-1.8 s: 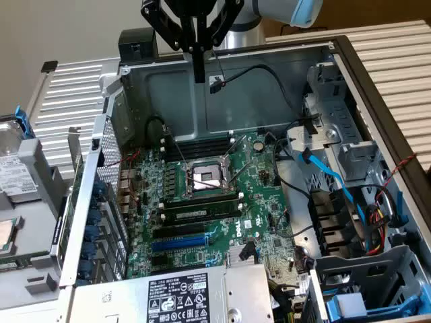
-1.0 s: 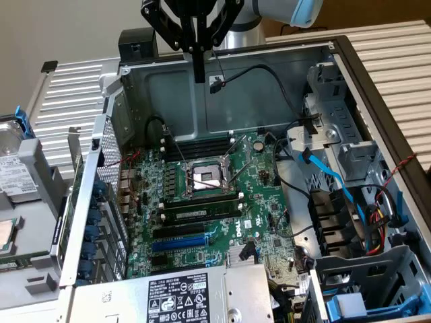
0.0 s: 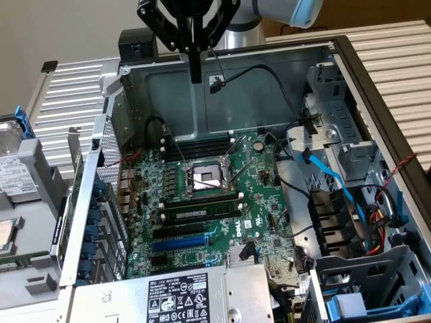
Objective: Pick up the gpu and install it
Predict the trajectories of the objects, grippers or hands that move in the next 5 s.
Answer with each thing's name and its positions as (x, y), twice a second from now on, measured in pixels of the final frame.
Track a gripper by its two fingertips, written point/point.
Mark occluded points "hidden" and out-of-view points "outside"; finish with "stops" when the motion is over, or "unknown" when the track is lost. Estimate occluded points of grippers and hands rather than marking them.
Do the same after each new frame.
black two-finger gripper: (194, 83)/(199, 83) (178, 84)/(183, 84) (162, 84)/(168, 83) (146, 83)/(152, 82) (129, 85)/(135, 84) (112, 87)/(118, 86) (98, 90)/(104, 89) (86, 95)/(92, 94) (76, 100)/(82, 100) (68, 106)/(74, 106) (59, 114)/(66, 113)

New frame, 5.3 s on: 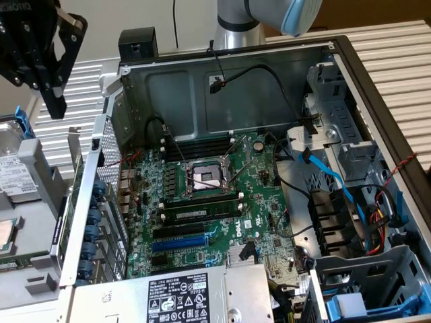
black two-finger gripper: (55, 118)/(61, 118) (44, 124)/(50, 123) (34, 129)/(40, 128) (28, 132)/(34, 131) (28, 132)/(34, 131) (27, 132)/(35, 131) (25, 132)/(37, 131) (16, 131)/(46, 130) (13, 133)/(51, 133) (14, 137)/(52, 137) (14, 146)/(51, 146)

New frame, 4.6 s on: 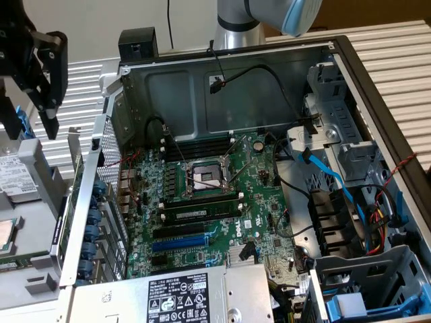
black two-finger gripper: (14, 139)/(52, 139) (14, 147)/(51, 147) (12, 156)/(49, 156) (9, 164)/(46, 164) (11, 172)/(48, 172) (13, 180)/(49, 180) (15, 188)/(50, 187) (16, 196)/(52, 195) (20, 202)/(53, 201) (24, 207)/(55, 206) (29, 213)/(58, 212)

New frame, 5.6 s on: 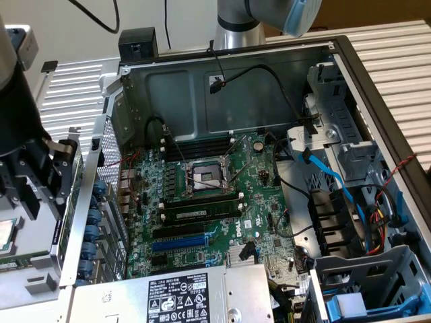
black two-finger gripper: (34, 219)/(60, 219) (37, 224)/(63, 224) (40, 229)/(67, 228) (42, 230)/(69, 229) (43, 228)/(70, 227) (44, 227)/(71, 226) (42, 227)/(69, 227) (40, 229)/(66, 228) (43, 231)/(68, 230) (42, 230)/(67, 229) (40, 227)/(67, 227)

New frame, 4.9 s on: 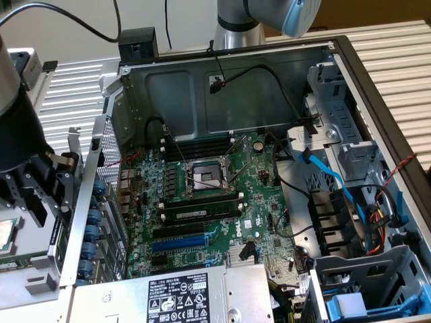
black two-finger gripper: (40, 227)/(67, 227) (40, 228)/(67, 228) (42, 229)/(66, 229) (45, 231)/(65, 230) (48, 232)/(64, 232) (50, 233)/(64, 232) (51, 233)/(65, 232) (51, 232)/(65, 232) (52, 229)/(66, 228) stops

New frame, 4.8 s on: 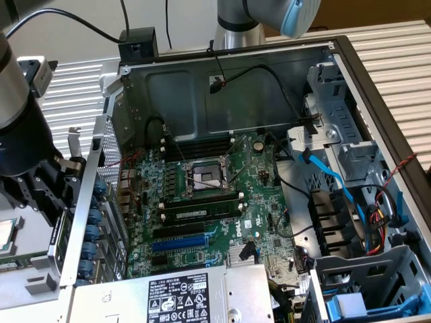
black two-finger gripper: (53, 227)/(67, 226) (53, 228)/(67, 227) (53, 229)/(67, 228) (53, 229)/(66, 229) (55, 228)/(63, 228) (56, 228)/(62, 228) (55, 227)/(61, 227) (55, 226)/(60, 226) (54, 224)/(59, 224) stops

